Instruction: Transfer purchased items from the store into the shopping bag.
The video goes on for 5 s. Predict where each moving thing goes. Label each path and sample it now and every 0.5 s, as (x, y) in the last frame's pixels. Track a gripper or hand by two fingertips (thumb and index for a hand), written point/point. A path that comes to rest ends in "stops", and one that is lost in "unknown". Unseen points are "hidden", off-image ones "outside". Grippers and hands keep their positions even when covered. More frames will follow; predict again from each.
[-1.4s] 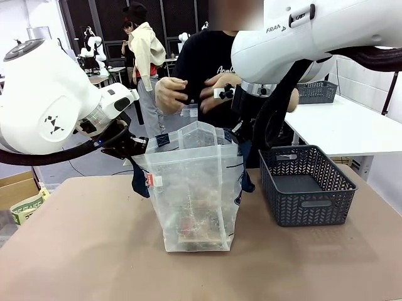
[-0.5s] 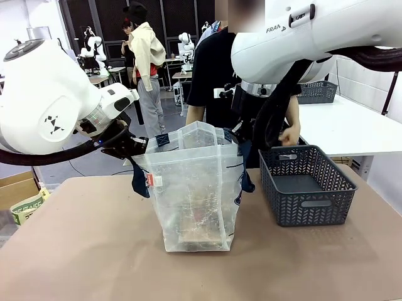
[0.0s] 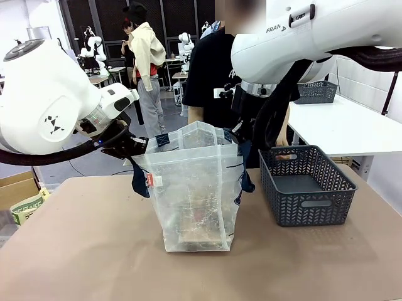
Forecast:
dark gray plastic basket: (306, 186) (312, 162) (318, 139) (323, 115) (342, 114) (355, 119) (359, 120) stops
hand on the left: outside outside outside (288, 108)/(295, 117) (315, 106)/(329, 117) (335, 111)/(350, 121) (340, 109)/(350, 122) (291, 152)/(289, 162) (269, 168)/(265, 175) (271, 169)/(266, 176) (275, 169)/(270, 176)
hand on the right: (278, 150)/(288, 157) outside outside outside (308, 102)/(317, 103) (318, 106)/(327, 108) (311, 104)/(321, 105) outside outside outside (306, 89)/(307, 93)
robot's left gripper: (144, 163)/(143, 163) (144, 163)/(143, 163) (144, 163)/(143, 163) (144, 163)/(143, 163) (145, 163)/(144, 163) (153, 162)/(153, 162) (155, 160)/(155, 160) (166, 161)/(165, 161) (177, 161)/(177, 161) stops
robot's right gripper: (242, 156)/(242, 156) (242, 156)/(242, 156) (242, 156)/(242, 156) (242, 156)/(242, 156) (241, 156)/(241, 157) (227, 158)/(227, 158) (226, 157)/(226, 157) (217, 158)/(217, 158) (199, 156)/(199, 156) (194, 157)/(193, 157) (191, 157)/(191, 156)

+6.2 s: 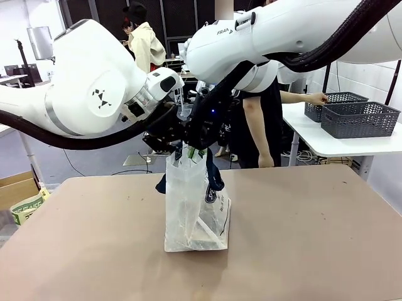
hand on the left: (273, 168)/(268, 175) (274, 168)/(269, 175) (273, 170)/(268, 177) (274, 171)/(270, 178) outside outside (242, 166)/(242, 172) (237, 161)/(238, 166) (233, 155)/(233, 160) stops
hand on the right: (325, 100)/(328, 102) (307, 92)/(305, 97) outside outside outside outside outside outside (235, 152)/(232, 158) (235, 150)/(231, 155) (235, 148)/(231, 153)
robot's left gripper: (205, 151)/(181, 156) (208, 152)/(180, 158) (204, 165)/(177, 170) (200, 166)/(182, 168) (192, 167)/(188, 167) stops
robot's right gripper: (190, 157)/(190, 157) (190, 158)/(190, 158) (190, 158)/(190, 158) (190, 159)/(189, 159) (190, 159)/(189, 159) (190, 160)/(190, 160) (201, 147)/(189, 145) (222, 145)/(199, 140) (256, 143)/(241, 149) (273, 133)/(270, 146) (273, 130)/(269, 143)

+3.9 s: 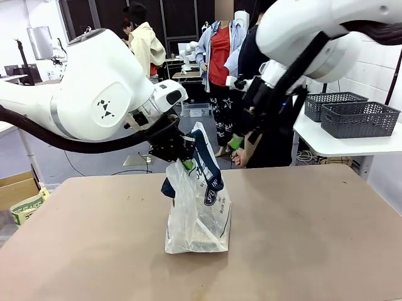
translucent shopping bag with blue handles: (197, 194) (197, 194) (197, 194) (197, 193) (190, 184) (174, 171) (153, 155) (101, 159) (55, 183) (62, 182) (58, 189)
hand on the right: (235, 152)/(232, 158) (235, 150)/(232, 156) (235, 148)/(231, 153) (235, 149)/(231, 156) (234, 149)/(231, 156) (233, 148)/(229, 154) stops
robot's left gripper: (191, 168)/(190, 168) (191, 168)/(190, 168) (191, 168)/(190, 168) (191, 168)/(190, 168) (183, 154)/(182, 154) (175, 138)/(174, 138) (150, 120)/(149, 120) (65, 121)/(63, 121) (17, 139)/(16, 139) (28, 141)/(27, 141) (28, 146)/(26, 146)
robot's right gripper: (250, 145)/(232, 147) (272, 135)/(267, 148) (273, 130)/(270, 143) stops

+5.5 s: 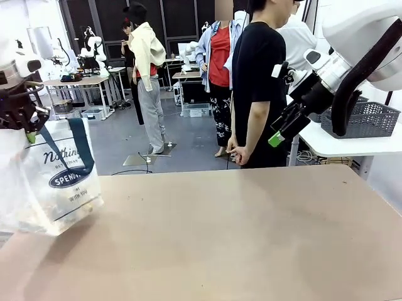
translucent shopping bag with blue handles: (47, 179) (54, 176) (56, 177) (56, 181) stops
hand on the left: (229, 152)/(236, 158) (231, 152)/(236, 158) (231, 153)/(235, 159) (231, 154)/(234, 160) (231, 155)/(234, 161) (231, 157)/(234, 162) (232, 159)/(235, 164) (234, 160)/(237, 165) stops
robot's left gripper: (31, 142)/(30, 142) (35, 140)/(34, 140) (43, 139)/(42, 139) (40, 152)/(39, 152) (37, 162)/(36, 163) (38, 161)/(34, 162) (45, 150)/(24, 154) (52, 130)/(18, 133) (66, 129)/(41, 128) (68, 129)/(44, 127) (68, 129)/(44, 127)

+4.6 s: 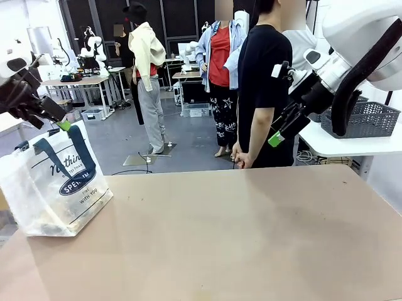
hand on the left: (236, 160)/(238, 165) (236, 160)/(238, 165) (236, 160)/(238, 165) (234, 158)/(237, 163) (233, 156)/(235, 161) (232, 153)/(235, 158) (229, 152)/(231, 157) (226, 152)/(228, 157) (226, 153)/(228, 158) stops
hand on the right: (236, 152)/(232, 158) (236, 152)/(232, 158) (236, 152)/(232, 158) (234, 150)/(231, 157) (234, 148)/(231, 154) (233, 146)/(231, 152) (229, 145)/(227, 150) (226, 144)/(224, 150) (225, 145)/(222, 150) stops
robot's left gripper: (67, 129)/(43, 127) (68, 129)/(44, 127) (68, 129)/(44, 127) (95, 131)/(82, 127) (107, 139)/(106, 132) (104, 146)/(109, 132) stops

